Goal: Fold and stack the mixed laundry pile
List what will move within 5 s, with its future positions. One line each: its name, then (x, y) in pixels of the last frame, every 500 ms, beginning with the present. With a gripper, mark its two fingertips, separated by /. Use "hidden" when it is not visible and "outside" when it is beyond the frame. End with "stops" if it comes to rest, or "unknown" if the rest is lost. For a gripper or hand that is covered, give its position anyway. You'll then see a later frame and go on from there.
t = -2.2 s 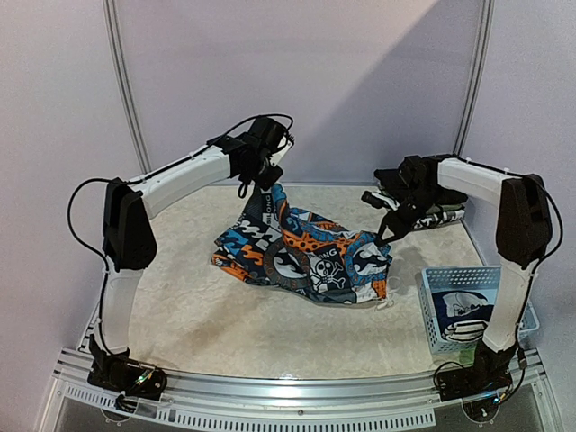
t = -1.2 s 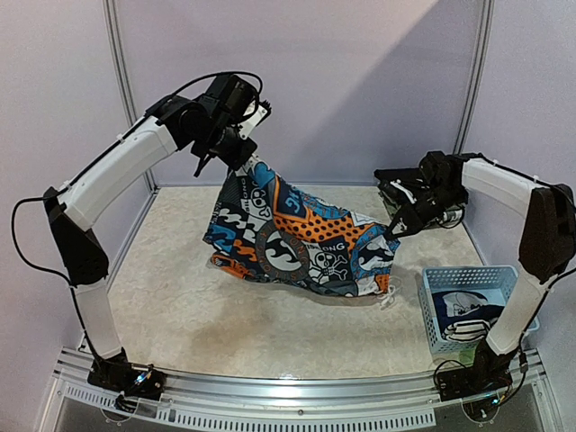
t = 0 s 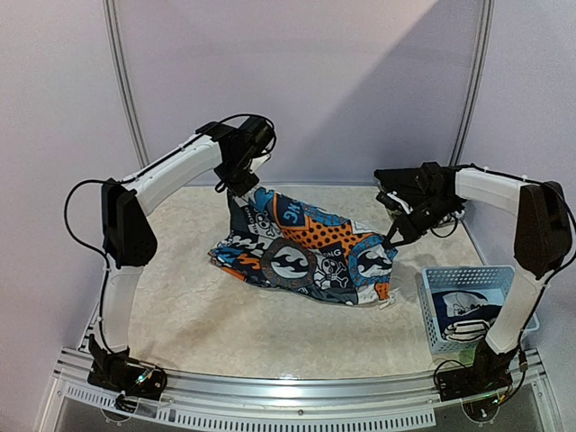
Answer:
blue and orange patterned shorts: (300, 250) (301, 253) (301, 255) (301, 255) (298, 256) (294, 257) (294, 257) (290, 258) (280, 262) stops
robot's left gripper: (233, 184)/(233, 184) (251, 195)/(254, 198) (236, 187)/(252, 200) (258, 228)/(281, 238) (241, 257)/(262, 266) (255, 199)/(277, 213) (228, 243)/(248, 253) (217, 257)/(237, 264) (196, 278)/(217, 284) (197, 251)/(221, 258) (313, 244)/(327, 250)
robot's right gripper: (385, 246)/(385, 245) (381, 248)/(382, 248) (382, 241)/(393, 240) (373, 238)/(388, 232) (375, 262)/(385, 259) (380, 241)/(400, 233) (324, 224)/(331, 223) (307, 234)/(318, 237) (300, 225)/(311, 227) (353, 209)/(371, 212) (362, 262)/(378, 273)

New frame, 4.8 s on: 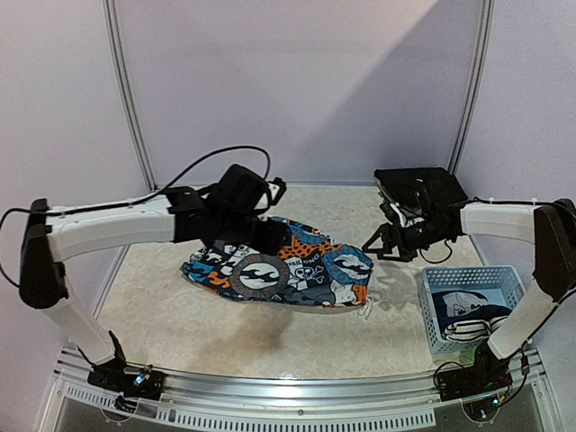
blue and orange patterned shorts: (278, 263) (278, 263) (276, 260) (276, 258) (276, 258) (276, 258) (279, 257) (286, 256) (298, 255) (295, 255) (287, 256)
robot's left gripper: (267, 232)/(288, 240) (322, 270)/(334, 273) (326, 274)/(336, 274) (326, 272)/(334, 269) (327, 271)/(334, 267) (328, 271)/(335, 267) (309, 260)/(324, 256) (279, 249)/(295, 249) (295, 259)/(310, 259) (292, 253)/(308, 253) (234, 232)/(252, 232)
robot's right gripper: (364, 250)/(379, 258) (353, 269)/(373, 283) (347, 270)/(366, 285) (348, 266)/(367, 282) (348, 264)/(365, 284) (349, 266)/(360, 276) (359, 255)/(359, 255) (365, 240)/(366, 241) (372, 223)/(373, 223) (355, 219)/(356, 218) (342, 211)/(343, 211)

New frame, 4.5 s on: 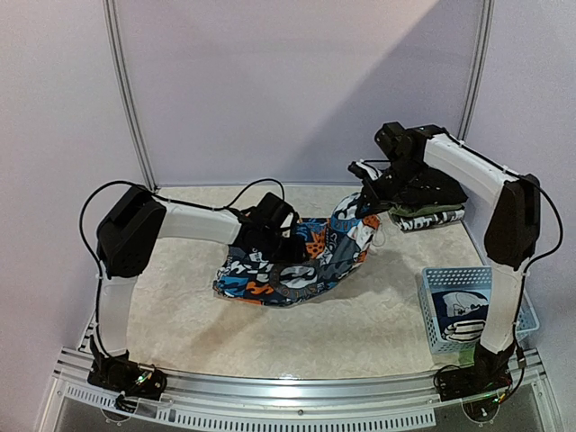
blue and orange patterned shorts: (295, 255) (287, 256) (279, 257) (270, 259) (261, 260) (255, 261) (255, 260) (255, 260) (254, 259) (246, 261) (241, 263)
robot's left gripper: (293, 258)/(309, 257) (245, 224)/(264, 223) (213, 264)/(231, 264) (216, 267)/(233, 264) (218, 266)/(235, 262) (183, 254)/(202, 247) (197, 237)/(218, 233) (216, 248)/(229, 238) (224, 245)/(228, 242) (212, 239)/(213, 238) (189, 241)/(206, 232)
robot's right gripper: (358, 217)/(359, 217) (346, 214)/(347, 214) (312, 214)/(313, 214) (277, 223)/(278, 223) (256, 223)/(257, 223) (206, 230)/(231, 228) (267, 189)/(286, 189) (283, 223)/(297, 221) (285, 233)/(299, 231) (285, 234)/(299, 232) (279, 241)/(294, 239)

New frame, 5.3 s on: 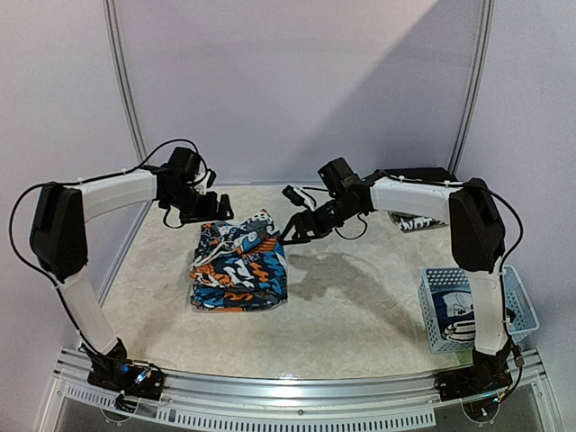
blue and orange patterned shorts: (239, 265) (239, 265) (239, 265) (230, 258) (227, 256) (227, 256) (227, 256) (235, 257) (265, 257) stops
robot's left gripper: (204, 219)/(232, 216) (204, 240)/(222, 240) (217, 244)/(221, 244) (198, 221)/(199, 220) (190, 232)/(196, 229) (185, 199)/(205, 193) (195, 230)/(211, 223) (177, 227)/(200, 217) (191, 208)/(214, 201) (222, 232)/(242, 224) (227, 256)/(239, 251)
robot's right gripper: (279, 243)/(293, 240) (279, 244)/(292, 242) (279, 250)/(291, 248) (279, 251)/(291, 249) (276, 259)/(288, 256) (230, 286)/(232, 258) (229, 296)/(226, 273) (254, 302)/(251, 296) (356, 231)/(354, 218) (318, 240)/(325, 229) (272, 280)/(275, 263)

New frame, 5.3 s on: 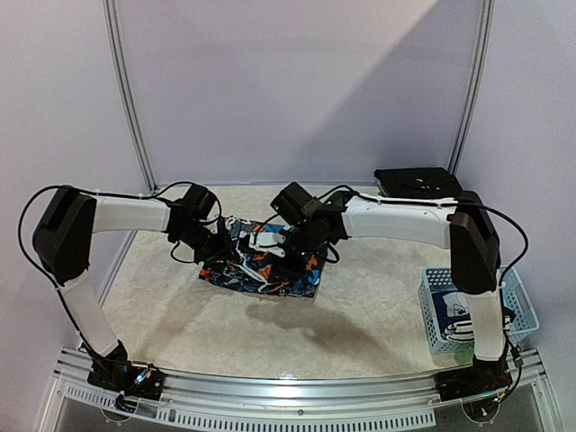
blue and orange patterned shorts: (265, 257) (264, 262) (268, 270) (273, 274) (273, 275) (273, 278) (272, 278) (272, 278) (272, 278) (284, 273) (307, 259)
robot's left gripper: (229, 264)/(239, 259) (231, 272)/(232, 272) (230, 286)/(233, 284) (220, 228)/(235, 220) (230, 257)/(244, 251) (230, 271)/(235, 269) (221, 278)/(233, 274) (217, 233)/(237, 227) (267, 269)/(284, 265) (280, 272)/(293, 268) (276, 268)/(292, 262)
robot's right gripper: (269, 284)/(270, 265) (288, 291)/(288, 290) (297, 301)/(297, 298) (290, 294)/(291, 277) (271, 304)/(273, 289) (283, 307)/(283, 307) (304, 336)/(302, 315) (327, 235)/(346, 227) (321, 254)/(336, 262) (302, 264)/(314, 272) (313, 271)/(313, 271)

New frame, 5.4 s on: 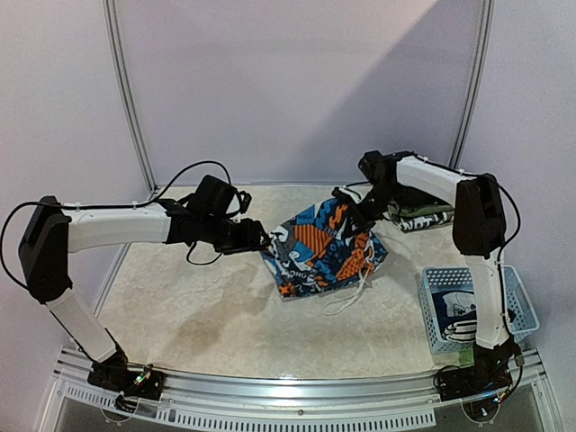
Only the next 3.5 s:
blue and orange patterned shorts: (325, 248) (377, 196) (395, 176) (403, 172) (409, 174) (413, 176) (417, 179) (419, 180)
robot's left gripper: (251, 245)/(270, 242) (242, 260)/(262, 259) (242, 267)/(262, 265) (247, 273)/(267, 272) (250, 279)/(269, 277) (255, 285)/(275, 284) (254, 278)/(275, 279) (217, 199)/(254, 206)
robot's right gripper: (346, 236)/(346, 236) (385, 177)/(386, 177) (401, 164)/(401, 164) (418, 157)/(419, 157) (433, 160)/(433, 160) (440, 162)/(451, 150) (443, 157)/(462, 142) (431, 160)/(455, 154)

